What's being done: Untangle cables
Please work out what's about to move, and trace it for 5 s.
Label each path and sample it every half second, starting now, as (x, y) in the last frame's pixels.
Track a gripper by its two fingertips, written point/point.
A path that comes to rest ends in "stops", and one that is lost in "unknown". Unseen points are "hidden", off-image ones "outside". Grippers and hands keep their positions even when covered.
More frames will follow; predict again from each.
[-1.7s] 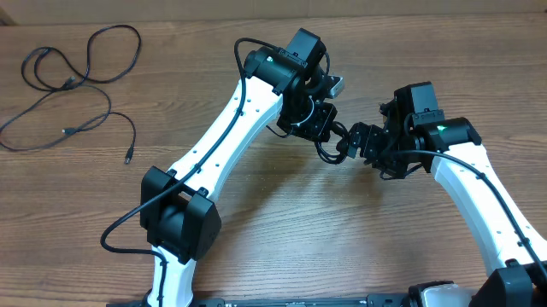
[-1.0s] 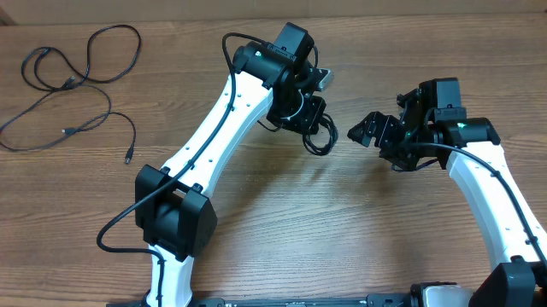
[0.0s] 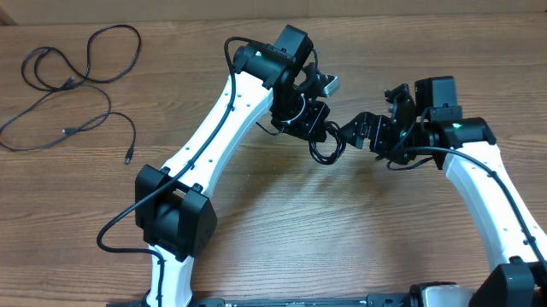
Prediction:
short black cable: (327, 143) (325, 146) (322, 149) (321, 150) (321, 151) (319, 153) (320, 156) (319, 158) (312, 140) (322, 137) (332, 137)
robot's left gripper: (323, 138)/(324, 138) (322, 140)/(322, 140) (319, 144)/(319, 144) (311, 143)/(311, 143) (318, 145)/(319, 145) (319, 149)/(319, 149) (326, 155)/(326, 155) (312, 152)/(313, 152) (318, 131)/(318, 131) (327, 130)/(328, 130) (323, 132)/(324, 132)
robot's right gripper: (339, 135)/(368, 146) (335, 134)/(367, 140) (340, 128)/(373, 133) (336, 130)/(369, 133) (333, 136)/(365, 136) (333, 136)/(365, 135) (336, 135)/(370, 135) (357, 127)/(394, 139) (335, 145)/(367, 154) (332, 143)/(362, 152) (339, 142)/(370, 154)

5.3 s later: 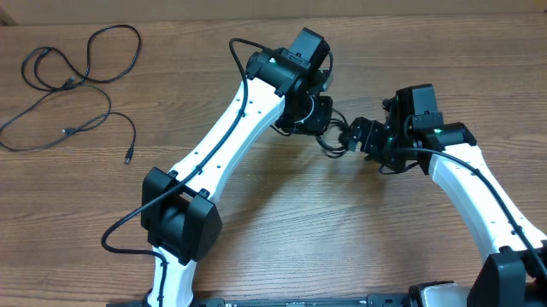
short black cable: (334, 136) (353, 160) (353, 166) (349, 170) (322, 153) (311, 152) (349, 159) (355, 153) (330, 148) (325, 146) (327, 139)
robot's left gripper: (315, 130)/(320, 130) (305, 128)/(322, 128) (301, 131)/(323, 132) (301, 131)/(323, 132) (308, 129)/(325, 127) (312, 134)/(317, 134) (270, 133)/(279, 133) (280, 130)/(299, 129) (306, 135)/(324, 134) (308, 139)/(321, 139) (301, 133)/(313, 131)
robot's right gripper: (343, 139)/(375, 154) (355, 136)/(387, 153) (342, 158)/(366, 168) (347, 168)/(347, 168) (321, 146)/(321, 146) (312, 136)/(312, 136) (366, 134)/(366, 134) (363, 122)/(363, 122) (336, 123)/(336, 123) (339, 115)/(339, 115) (339, 111)/(339, 111)

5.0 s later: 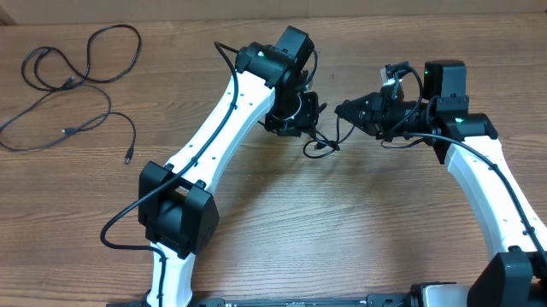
short black cable: (327, 139) (327, 138) (326, 140) (310, 152) (265, 161) (301, 158) (304, 158) (307, 157) (310, 157) (312, 158) (315, 159)
robot's left gripper: (301, 133)/(313, 131) (306, 135)/(318, 133) (305, 142)/(312, 141) (281, 152)/(281, 152) (253, 142)/(253, 142) (297, 136)/(297, 136) (298, 133)/(298, 133) (310, 131)/(311, 131) (291, 118)/(291, 118) (275, 113)/(275, 112) (324, 122)/(324, 121)
robot's right gripper: (339, 111)/(339, 111) (339, 109)/(339, 109) (339, 105)/(339, 105) (351, 118)/(351, 118) (381, 129)/(387, 133) (322, 136)/(350, 149) (316, 166)/(345, 165) (325, 163)/(337, 164) (338, 178)/(338, 178) (333, 182)/(336, 183) (310, 152)/(335, 154)

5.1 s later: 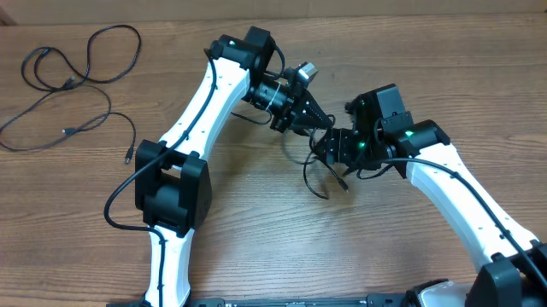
short black cable: (315, 159) (337, 143) (395, 136) (391, 156) (388, 166) (385, 164) (382, 161) (379, 161) (377, 165) (374, 168) (362, 162)
robot's left gripper: (330, 124)/(330, 124) (322, 121)/(322, 120) (277, 123)/(277, 123) (269, 134)/(269, 134) (277, 136)/(279, 135) (277, 136)/(279, 135) (279, 135)/(280, 135) (279, 135)/(281, 135) (290, 136)/(294, 135) stops
robot's right gripper: (317, 151)/(342, 155) (347, 153)/(373, 164) (400, 151)/(425, 171) (363, 141)/(377, 151) (373, 152)/(396, 165) (374, 155)/(396, 167) (376, 155)/(389, 163) (364, 153)/(364, 154) (342, 155)/(364, 161) (346, 163)/(346, 163) (325, 120)/(325, 120)

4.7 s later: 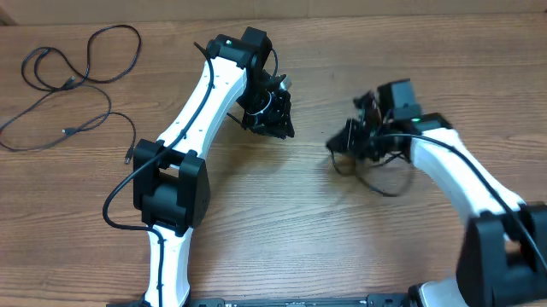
short black cable: (373, 169) (355, 157) (338, 145) (328, 135) (329, 123) (337, 110) (341, 114) (337, 125) (330, 133) (329, 126) (325, 111)
robot's left gripper: (286, 135)/(292, 134) (292, 133)/(298, 131) (286, 116)/(295, 109) (293, 126)/(306, 114) (299, 130)/(310, 121) (310, 140)/(322, 133) (308, 136)/(321, 134) (307, 114)/(321, 110) (311, 106)/(325, 102) (315, 102)/(328, 98) (273, 117)/(284, 114)
robot's right gripper: (329, 146)/(329, 146) (327, 120)/(327, 120) (330, 122)/(330, 122) (322, 124)/(322, 124) (329, 108)/(329, 108) (341, 86)/(341, 86) (342, 91)/(342, 91) (331, 104)/(331, 104) (314, 99)/(314, 99) (309, 94)/(309, 94) (356, 79)/(356, 79)

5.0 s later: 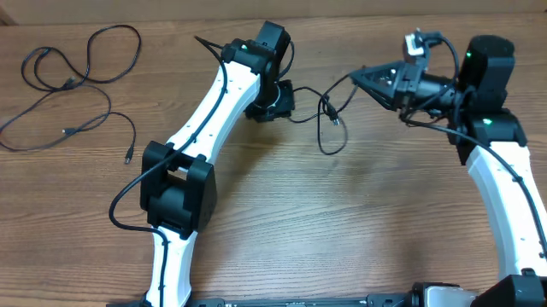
short black cable: (325, 111) (373, 143) (334, 102) (348, 127) (325, 125) (327, 112) (325, 111) (325, 122) (317, 132) (304, 140) (290, 148)
robot's left gripper: (273, 117)/(284, 114) (236, 118)/(240, 116) (258, 120)/(281, 111) (275, 118)/(304, 105) (287, 133)/(309, 123) (296, 145)/(316, 139) (298, 148)/(299, 148) (261, 141)/(261, 141) (227, 133)/(227, 133) (189, 136)/(196, 134) (181, 137)/(206, 130)
robot's right gripper: (356, 79)/(356, 79) (395, 117)/(395, 117) (362, 94)/(362, 94) (335, 108)/(335, 108) (329, 104)/(329, 104) (330, 89)/(330, 89) (344, 82)/(344, 82) (414, 116)/(414, 116) (402, 116)/(402, 116) (372, 120)/(373, 121) (373, 122)/(374, 123)

